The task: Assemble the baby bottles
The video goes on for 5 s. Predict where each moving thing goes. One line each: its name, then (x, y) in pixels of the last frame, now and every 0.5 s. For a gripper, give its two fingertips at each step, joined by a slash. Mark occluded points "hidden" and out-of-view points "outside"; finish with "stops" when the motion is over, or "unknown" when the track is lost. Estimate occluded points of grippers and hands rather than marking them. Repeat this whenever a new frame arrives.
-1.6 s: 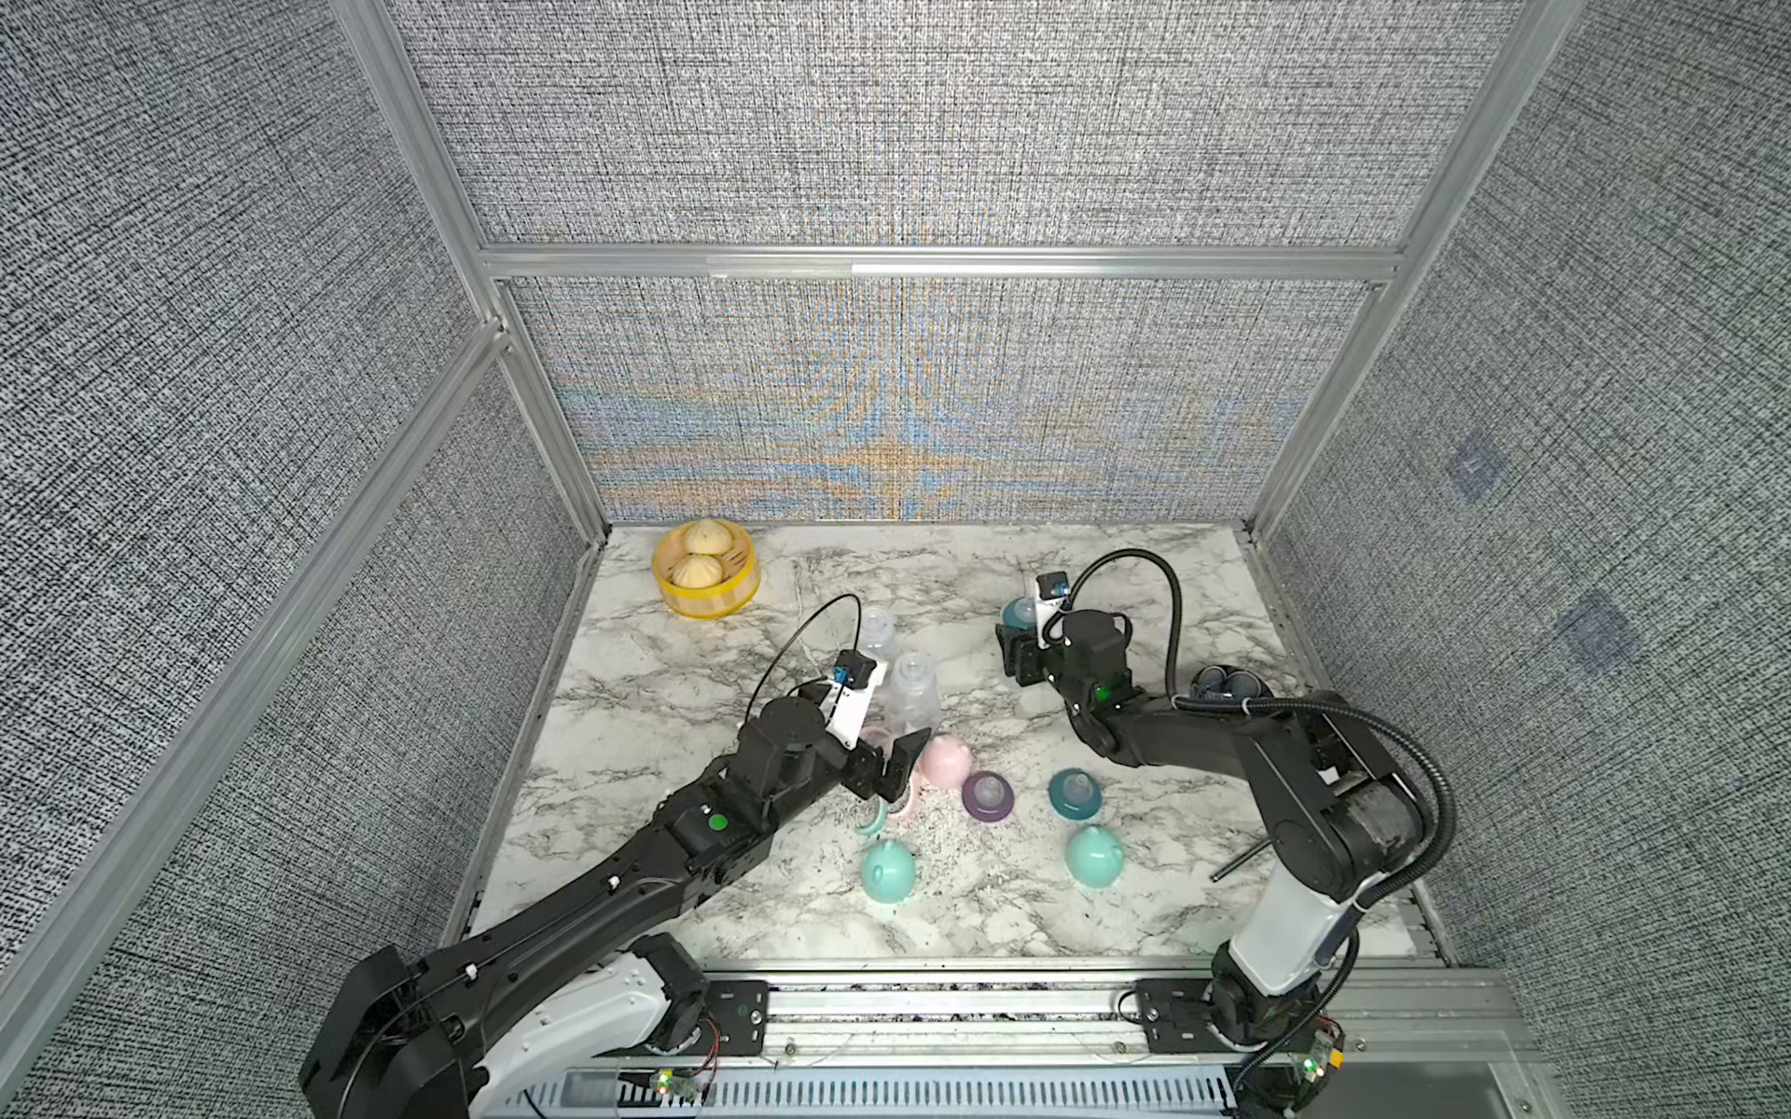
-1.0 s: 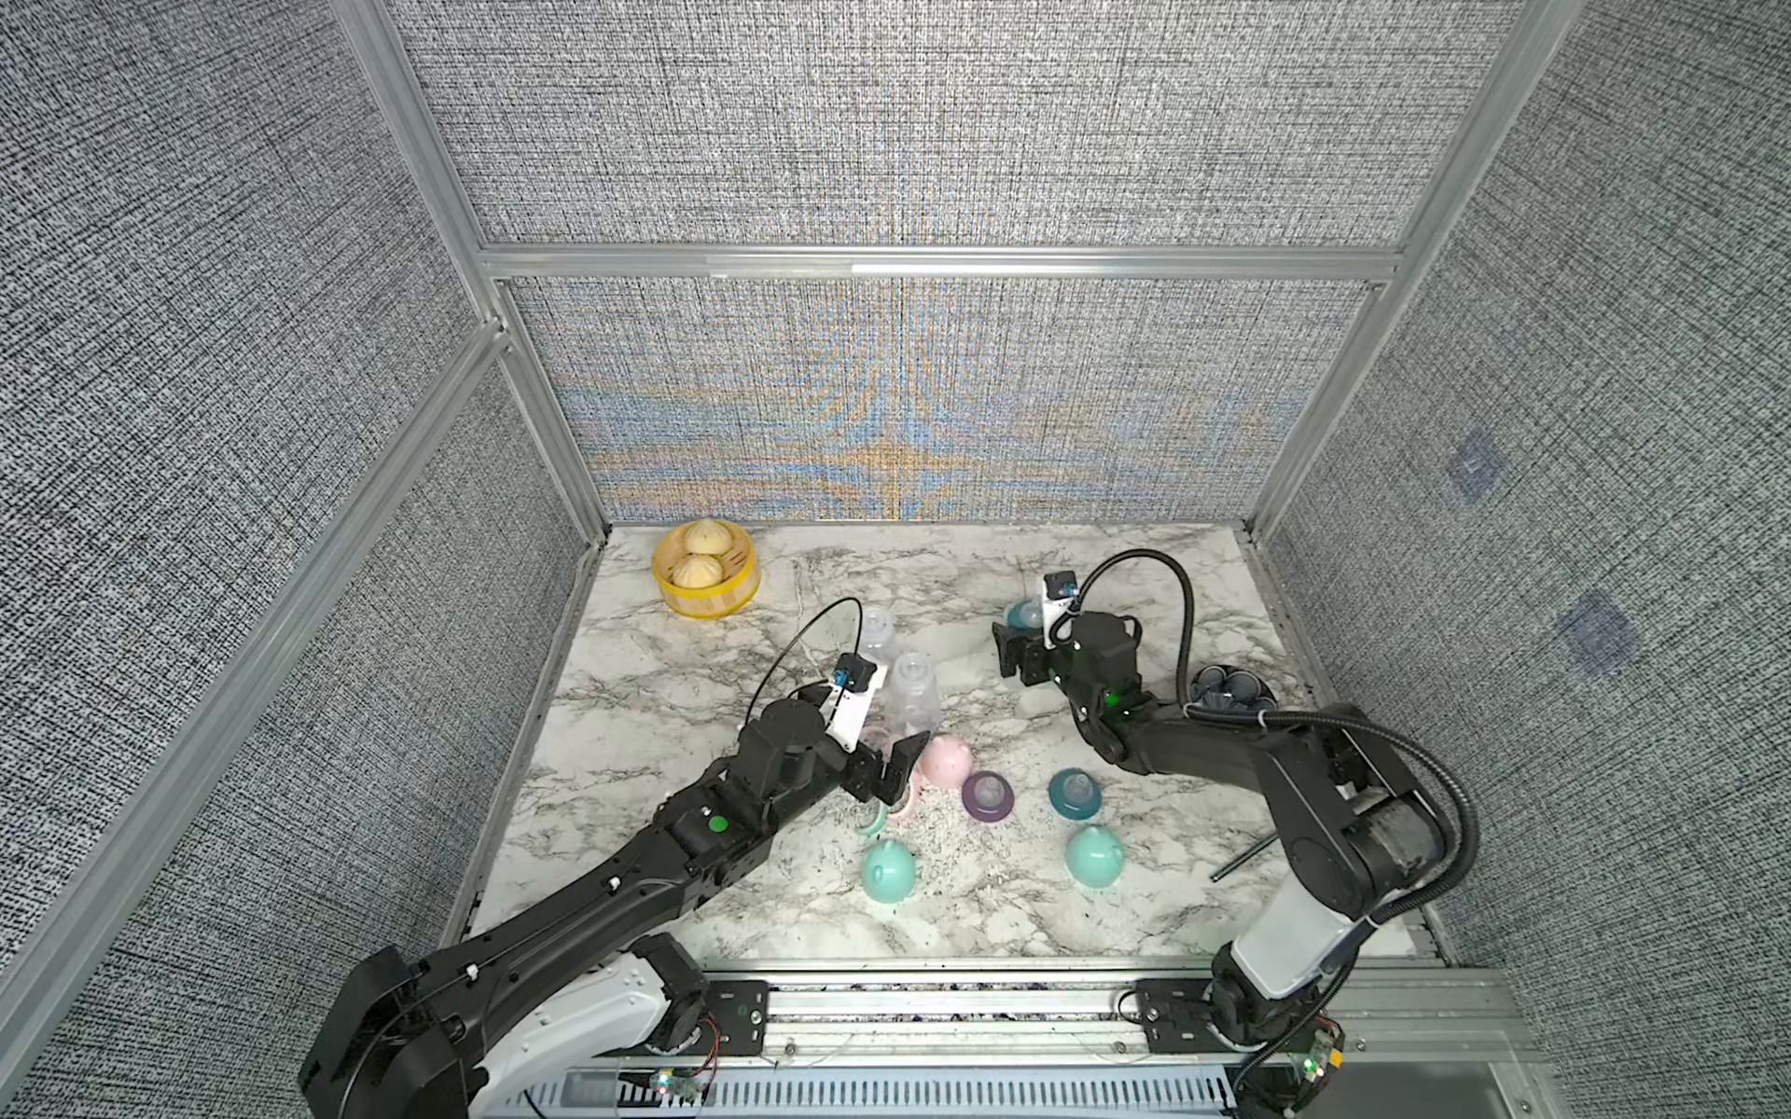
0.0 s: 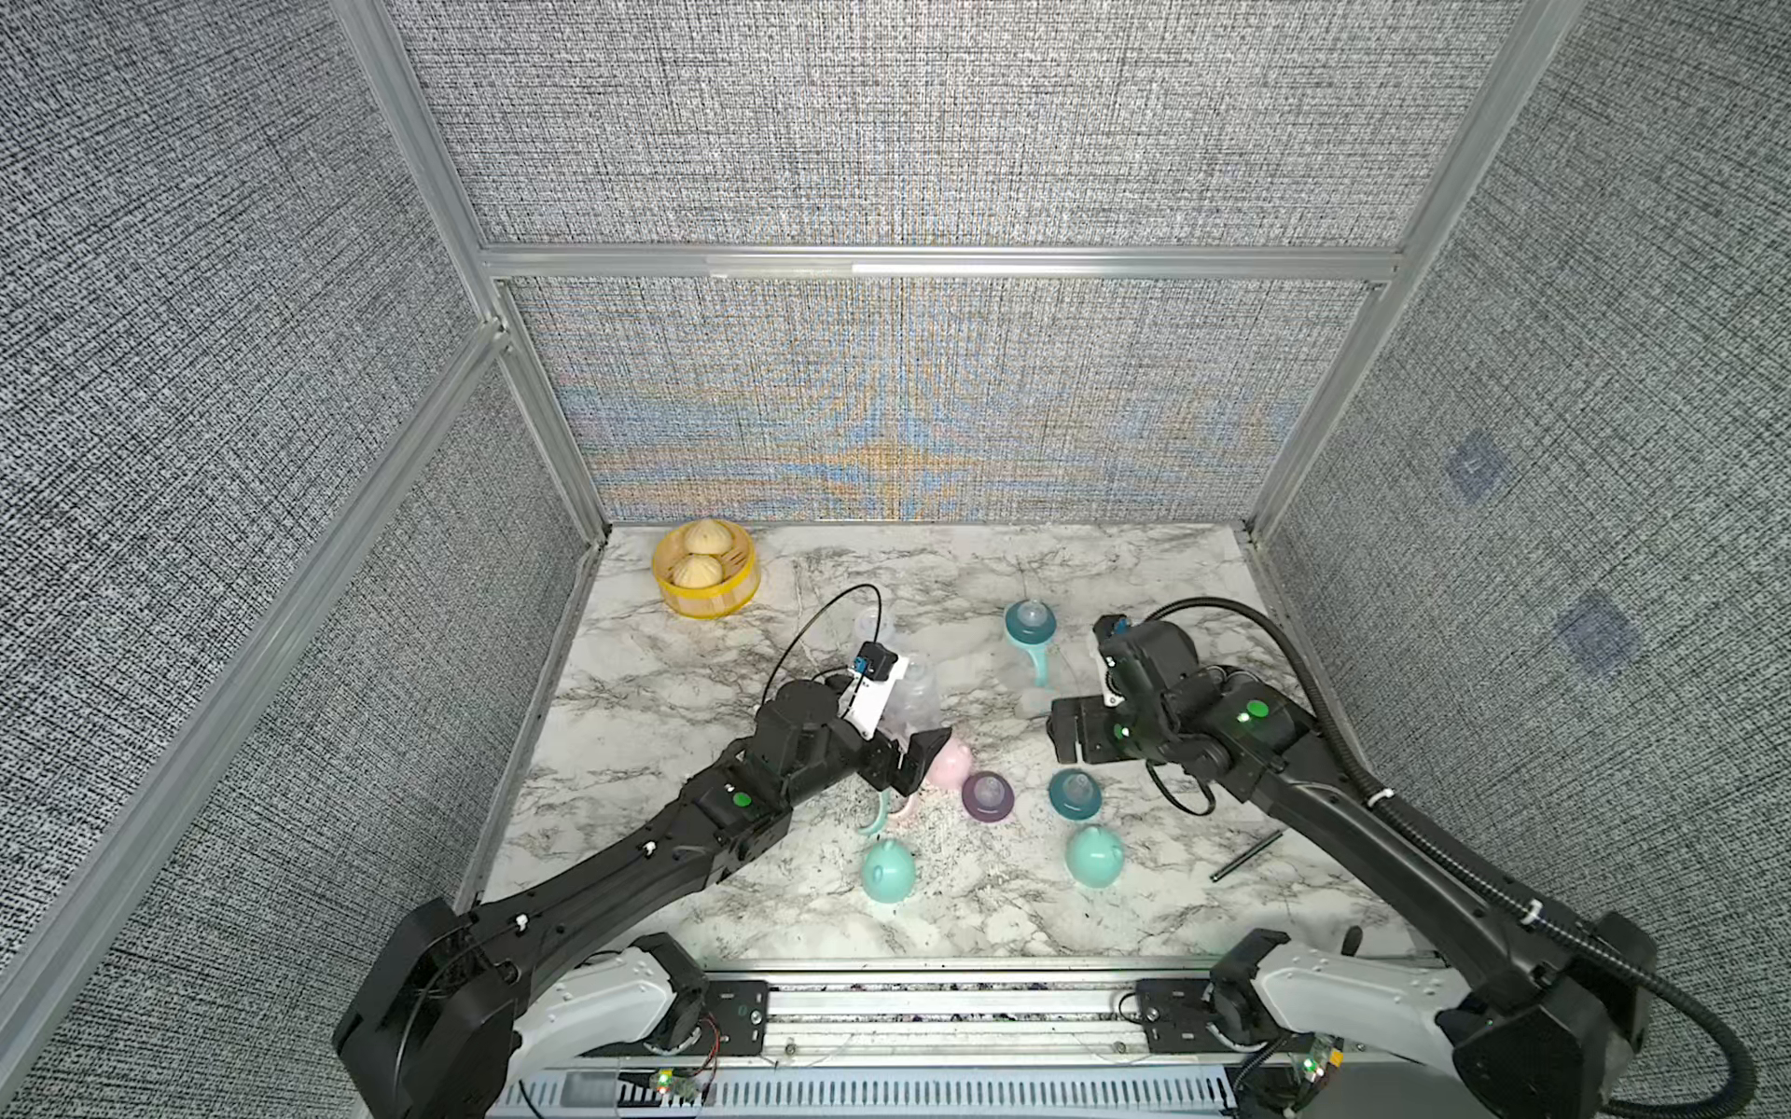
mint dome cap: (1094, 856) (1092, 856) (1089, 856) (1084, 854) (1077, 850) (1068, 767) (1059, 684) (1049, 601) (1041, 607) stops
robot's right gripper: (1053, 724)/(1122, 715) (1077, 847)/(1140, 841) (1054, 857)/(1107, 852) (1044, 854)/(1096, 847) (1040, 846)/(1086, 839) (1038, 766)/(1085, 758) (1045, 657)/(1092, 649) (1028, 597)/(1073, 585) (1023, 608)/(1065, 592) (1017, 613)/(1057, 597) (1013, 621)/(1053, 605)

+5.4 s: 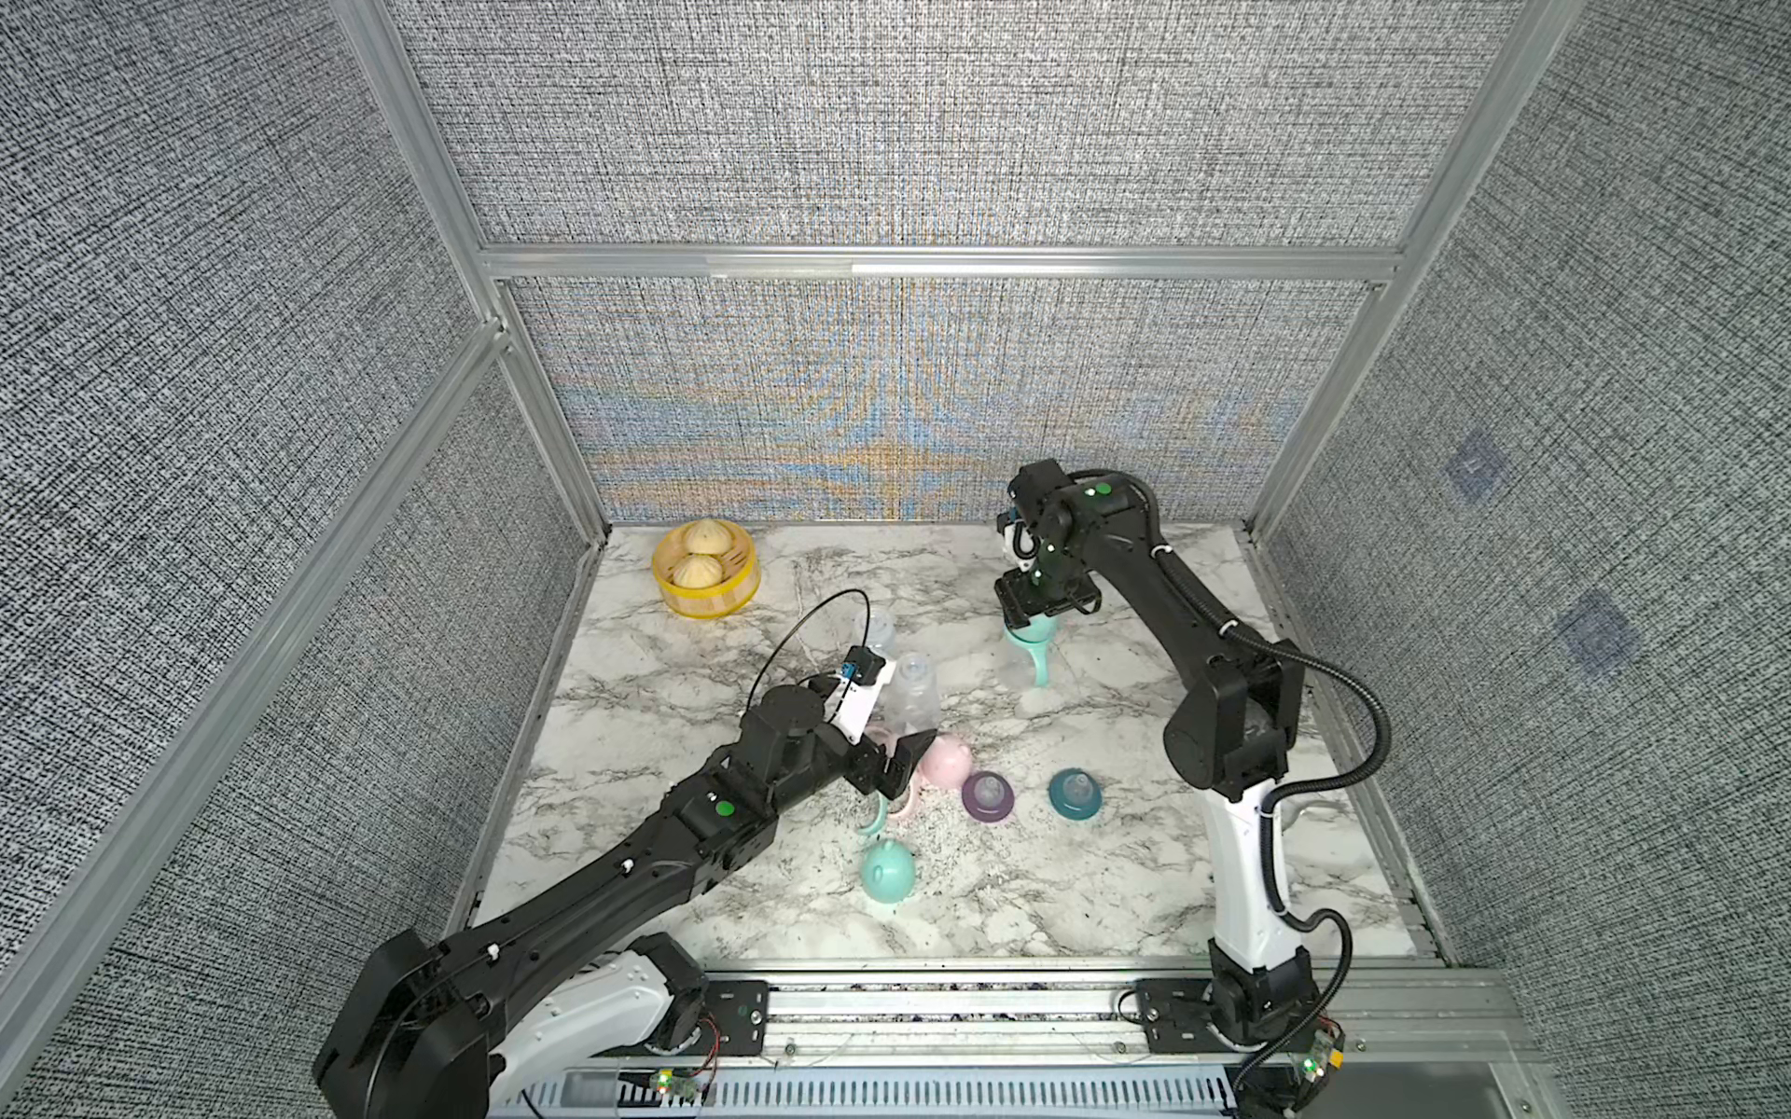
robot's left gripper: (872, 687)/(933, 734) (872, 687)/(933, 734) (872, 687)/(933, 733) (872, 687)/(933, 733) (871, 686)/(933, 732) (832, 660)/(901, 692) (781, 670)/(854, 679) (771, 684)/(843, 690) (787, 690)/(856, 702) (819, 691)/(881, 718) (861, 693)/(910, 738)
robot's right gripper: (1012, 620)/(1053, 604) (1012, 626)/(1053, 609) (1012, 634)/(1053, 616) (1015, 624)/(1059, 606) (1016, 612)/(1068, 589) (1006, 637)/(1064, 604) (932, 701)/(984, 661) (887, 692)/(937, 657) (885, 685)/(924, 661) (894, 666)/(926, 647) (922, 645)/(957, 624)

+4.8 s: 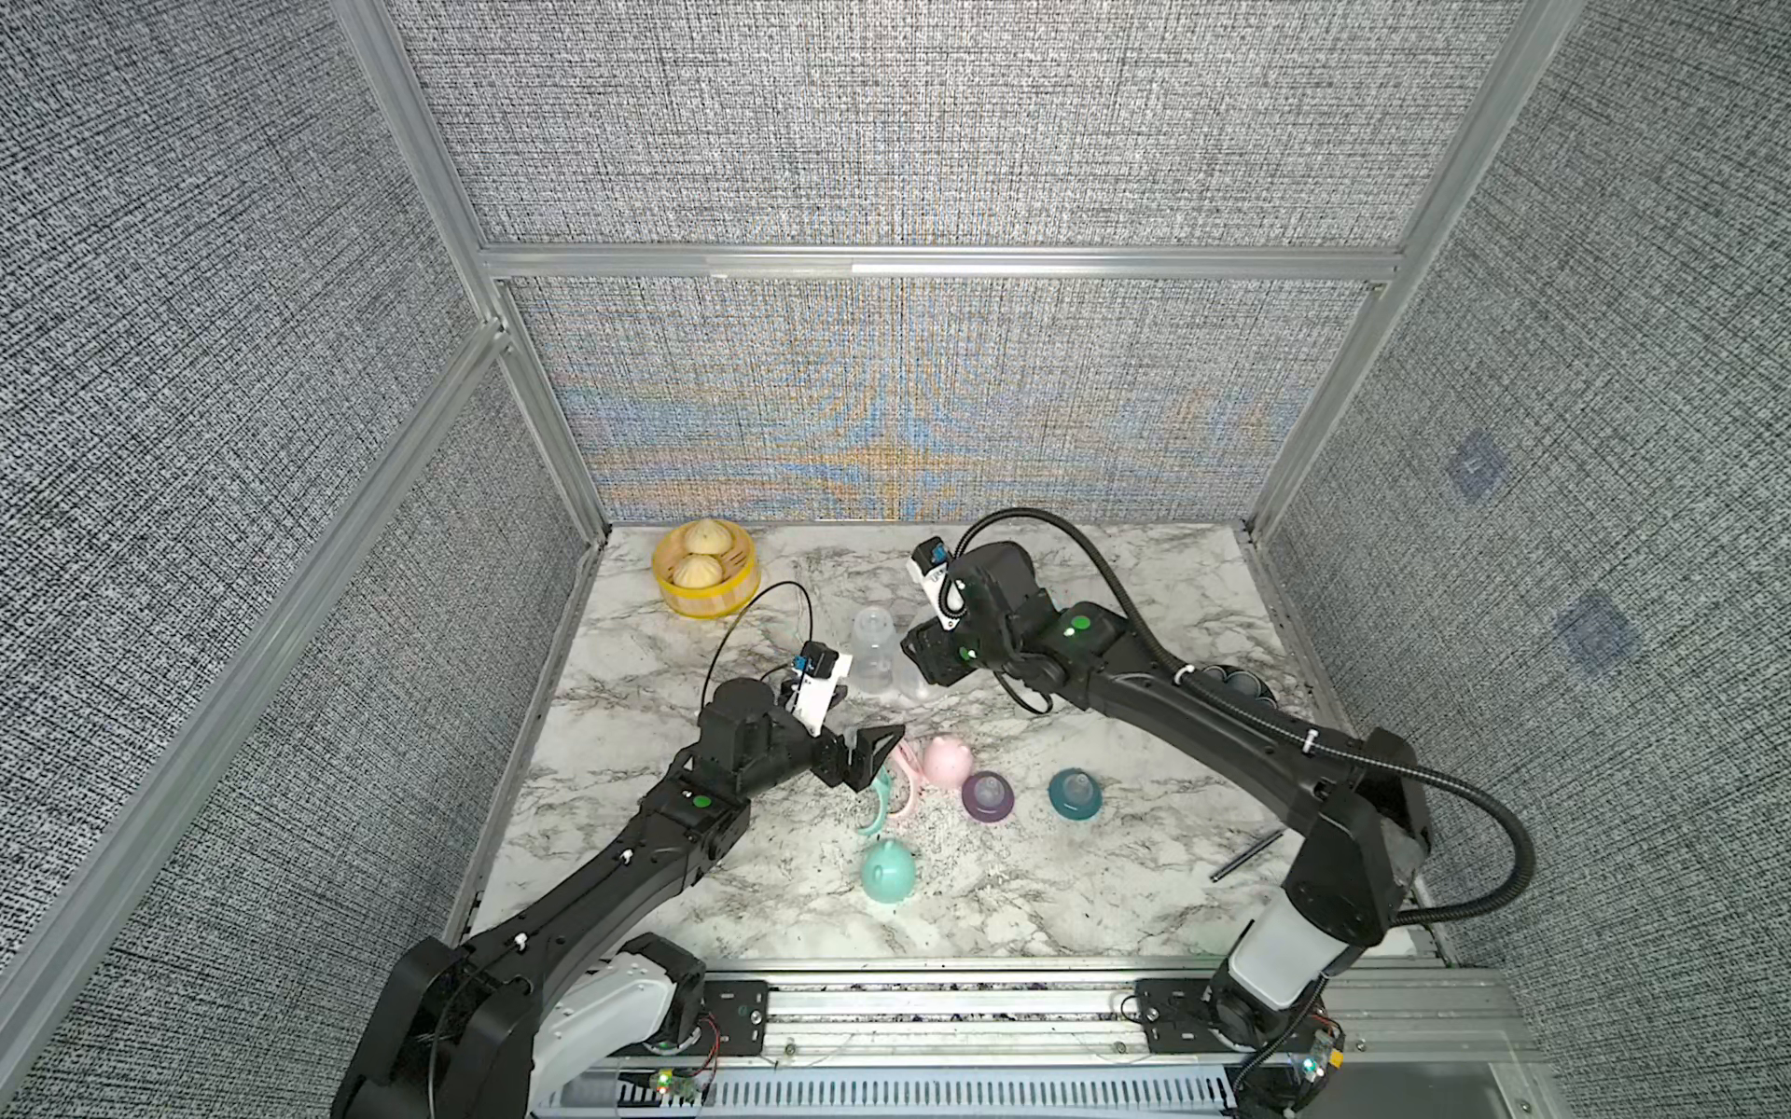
clear bottle body: (921, 669) (932, 697) (921, 716) (913, 711) (918, 688) (902, 678) (890, 678) (885, 682) stops
robot's left gripper: (849, 692)/(903, 730) (886, 690)/(929, 746) (913, 677)/(950, 742) (922, 685)/(948, 733) (918, 677)/(948, 725) (891, 665)/(929, 710) (877, 670)/(918, 714) (874, 676)/(915, 720) (868, 675)/(910, 719) stops
robot's right gripper: (909, 640)/(944, 620) (924, 667)/(955, 643) (914, 688)/(943, 663) (910, 697)/(952, 661) (962, 710)/(1008, 674) (960, 811)/(994, 794) (916, 836)/(941, 831) (901, 819)/(925, 822) (891, 801)/(913, 806) (889, 788)/(904, 792) (890, 779)/(897, 781)

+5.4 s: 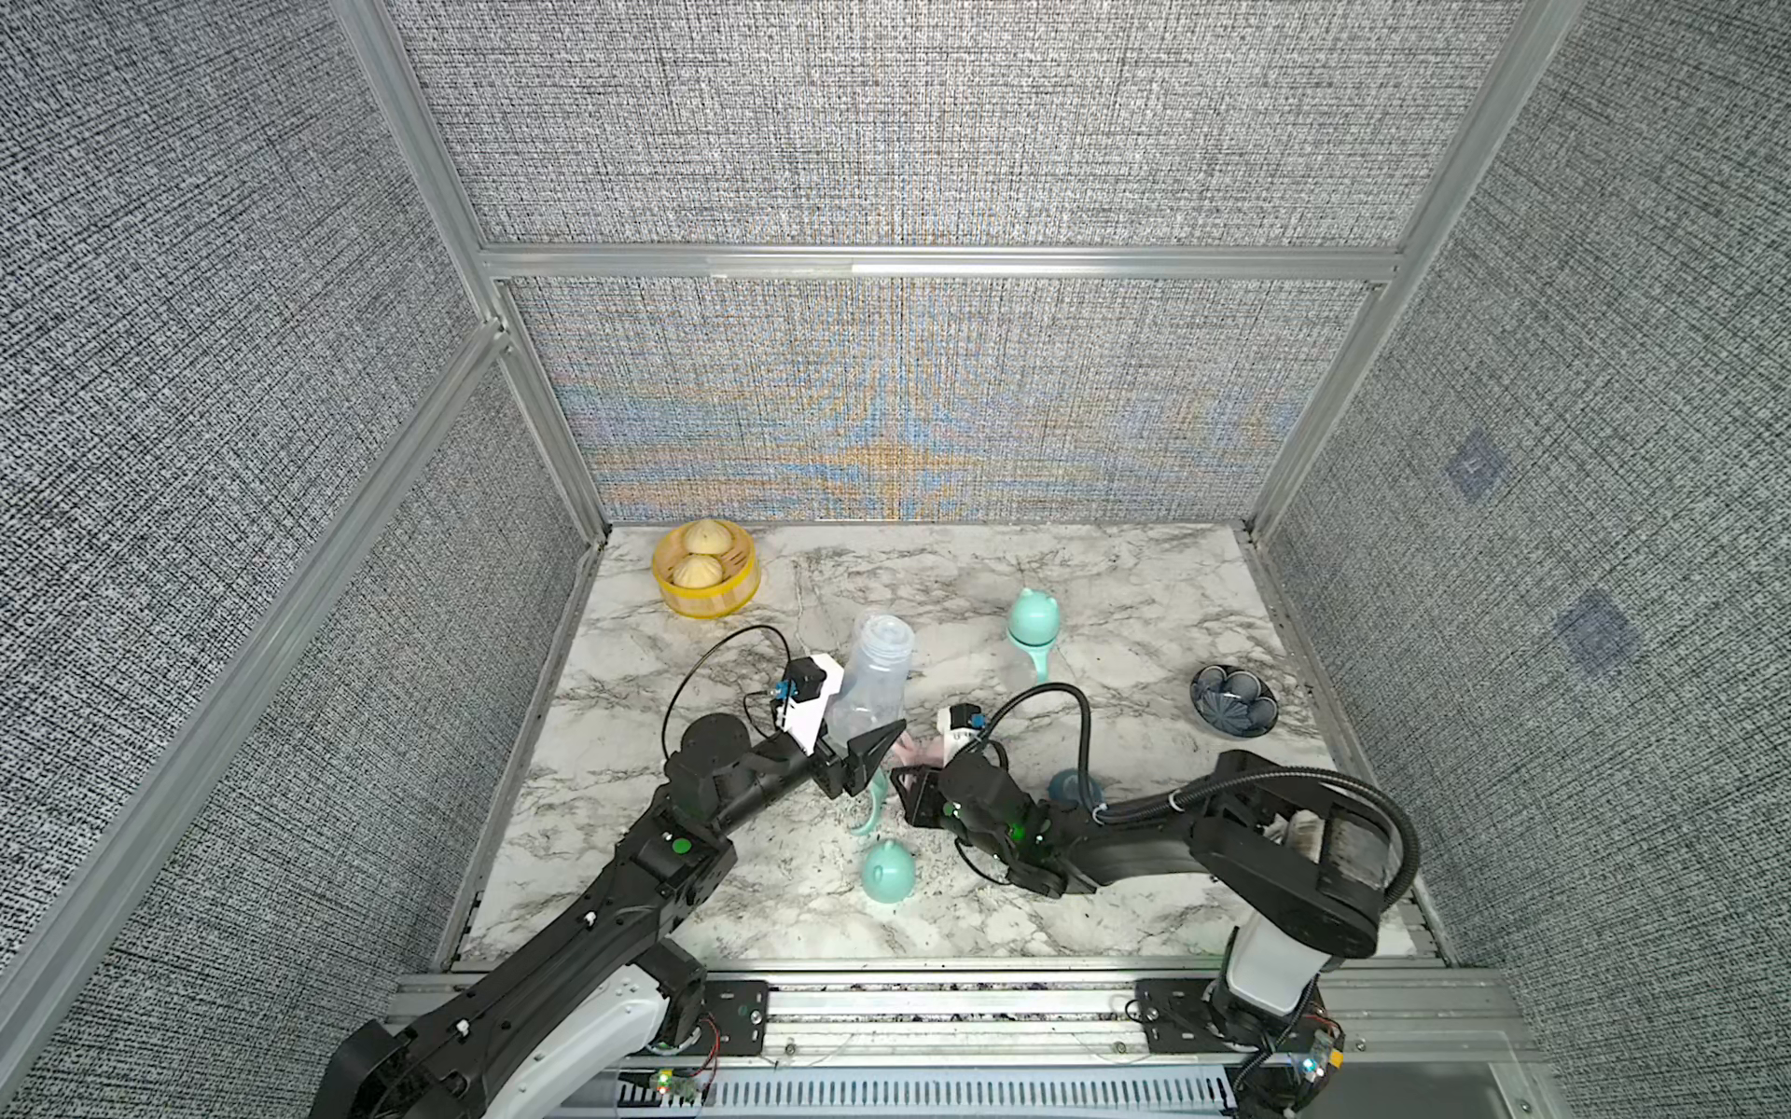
clear bottle body: (870, 683) (870, 688) (889, 695) (895, 703) (898, 711) (895, 708) (893, 695) stops
pink handle ring: (898, 755) (912, 702) (950, 639) (941, 640) (921, 657) (912, 671) (905, 666) stops
robot's left gripper: (858, 679)/(901, 721) (858, 684)/(902, 726) (880, 690)/(918, 736) (892, 692)/(927, 739) (895, 689)/(930, 736) (894, 689)/(928, 738) (887, 680)/(925, 726) stops
robot's right gripper: (892, 770)/(900, 771) (924, 728)/(933, 727) (980, 674)/(991, 671) (976, 665)/(988, 660) (954, 692)/(965, 686) (945, 709)/(956, 702) (961, 745)/(1015, 707) (989, 814)/(1042, 773) (962, 826)/(1010, 787) (959, 812)/(1004, 778) (963, 804)/(997, 780)

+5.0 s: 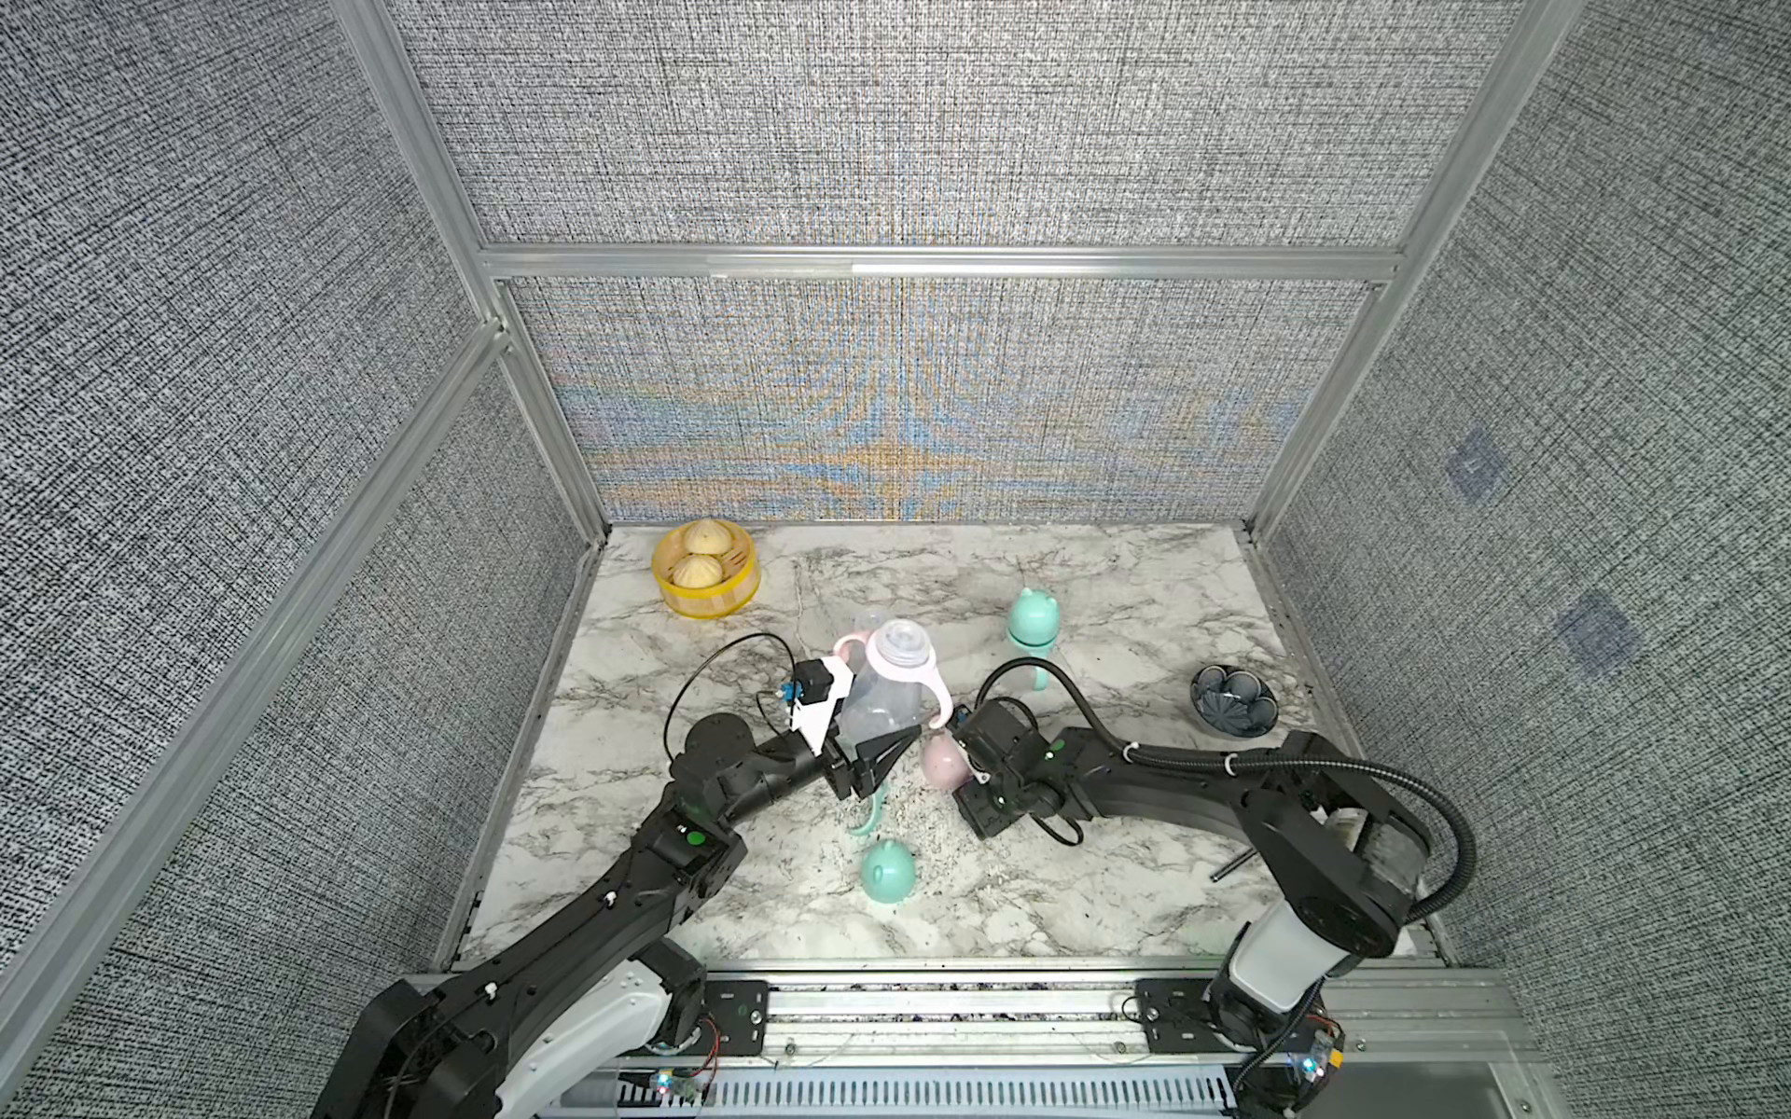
clear bottle body: (882, 694) (898, 697) (909, 716) (925, 741) (936, 754) stops
pink handle ring: (895, 663) (912, 666) (926, 685) (942, 712) (953, 729) stops
purple nipple collar: hidden hidden (1027, 694) (1008, 682) (989, 690) (978, 707) (974, 709) stops
robot's left gripper: (879, 679)/(917, 727) (897, 683)/(931, 730) (912, 700)/(941, 751) (925, 723)/(953, 779) (940, 732)/(967, 790) (942, 734)/(969, 792) (942, 737)/(969, 794) (941, 740)/(969, 797) (945, 740)/(972, 798) (944, 738)/(972, 795) (922, 723)/(960, 774)
robot's right gripper: (962, 804)/(997, 780) (982, 774)/(1021, 752) (1018, 704)/(1058, 683) (1010, 692)/(1043, 669) (983, 717)/(1012, 690) (980, 728)/(1012, 698) (967, 727)/(999, 697) (970, 729)/(1002, 697) (968, 737)/(999, 704) (965, 740)/(996, 705) (947, 728)/(985, 702)

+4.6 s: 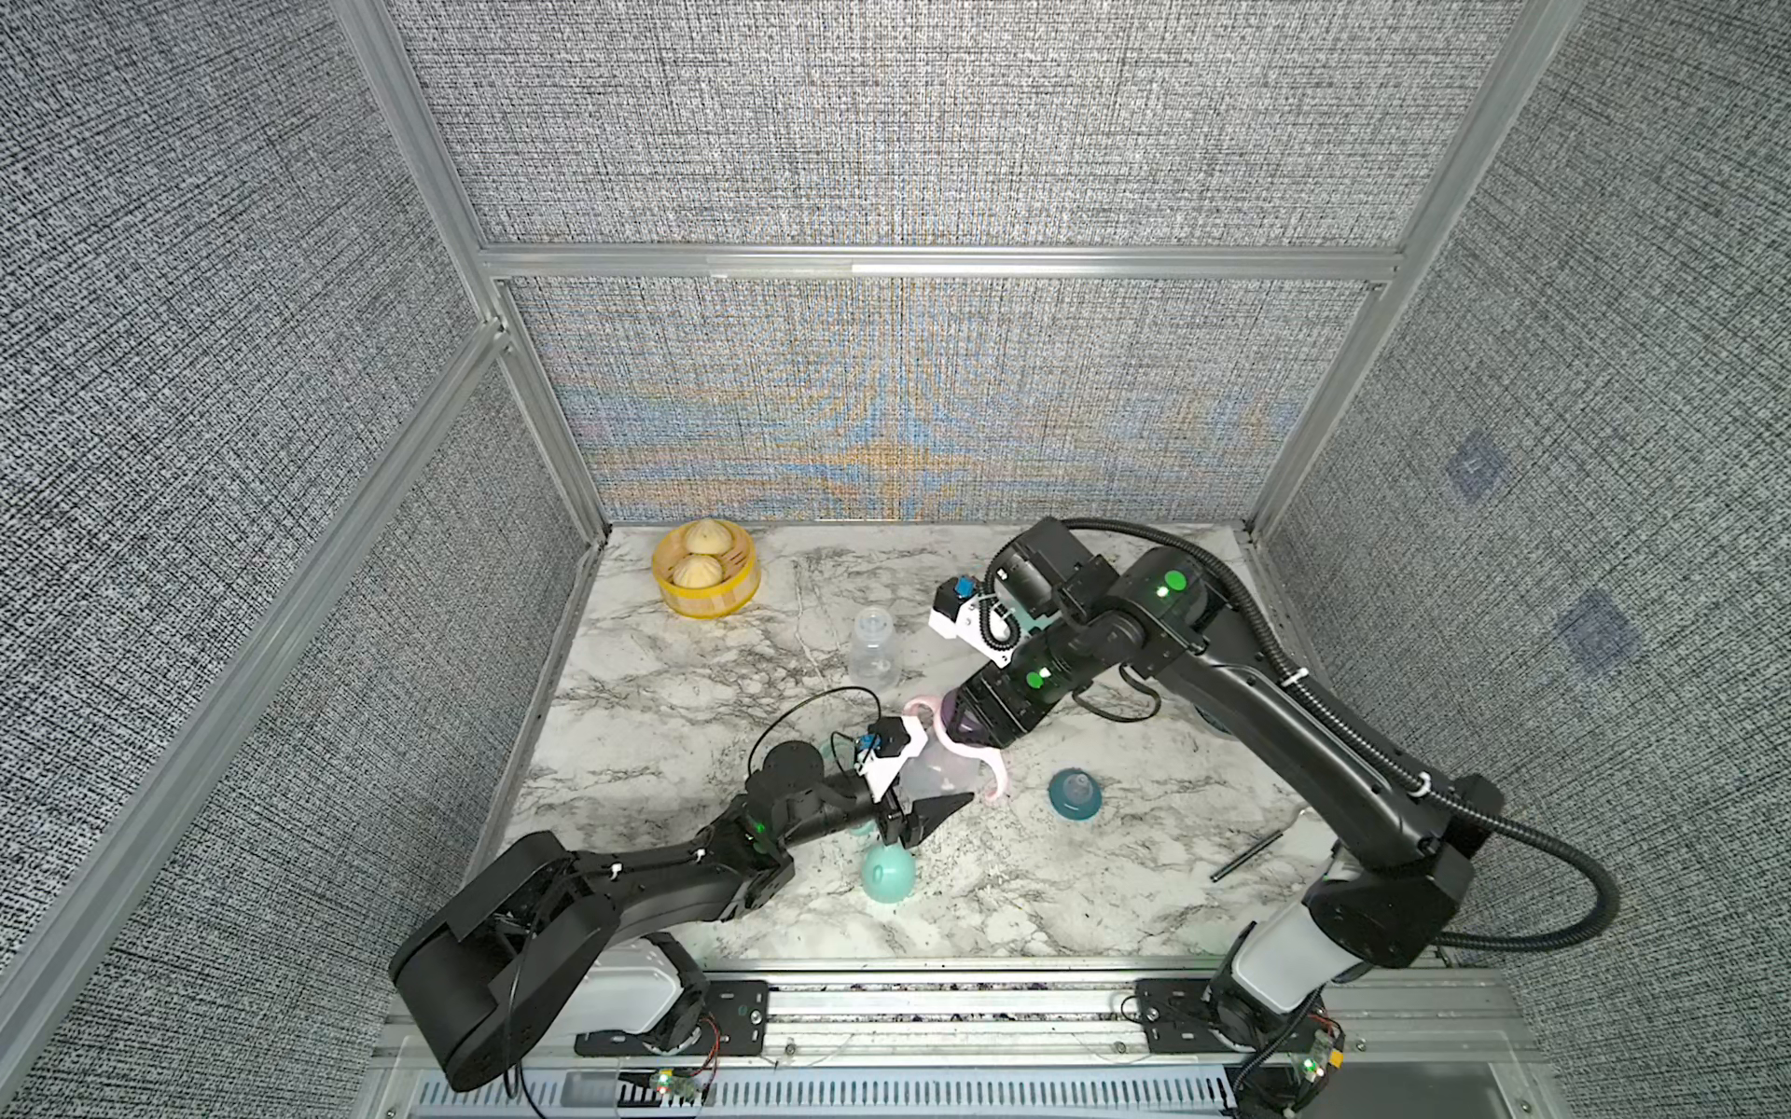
clear bottle body: (940, 758) (933, 760) (932, 754) (936, 732) (957, 730) (966, 736) (966, 741) (963, 739) (950, 721) (936, 694) (940, 697)
pink handle ring: (957, 739) (945, 732) (941, 723) (943, 699) (968, 699) (977, 697) (979, 705) (978, 702) (967, 680) (950, 650) (957, 652)
purple nipple collar: (968, 713) (957, 711) (957, 704) (957, 678) (979, 680) (982, 674) (988, 683) (986, 679) (974, 658) (956, 628) (963, 632)
robot's left gripper: (941, 735)/(970, 791) (912, 722)/(955, 770) (900, 708)/(949, 750) (911, 687)/(964, 727) (956, 699)/(995, 752) (974, 710)/(1001, 765) (978, 720)/(1002, 775) (975, 718)/(1000, 774) (947, 684)/(990, 733) (927, 661)/(981, 697) (926, 672)/(978, 710)
robot's right gripper: (962, 738)/(994, 704) (940, 726)/(982, 706) (933, 709)/(983, 708) (985, 707)/(1050, 699) (1007, 727)/(1051, 686) (986, 714)/(1021, 667) (974, 704)/(1007, 657) (973, 701)/(1001, 662) (953, 680)/(991, 648) (936, 639)/(992, 626) (969, 687)/(1023, 643)

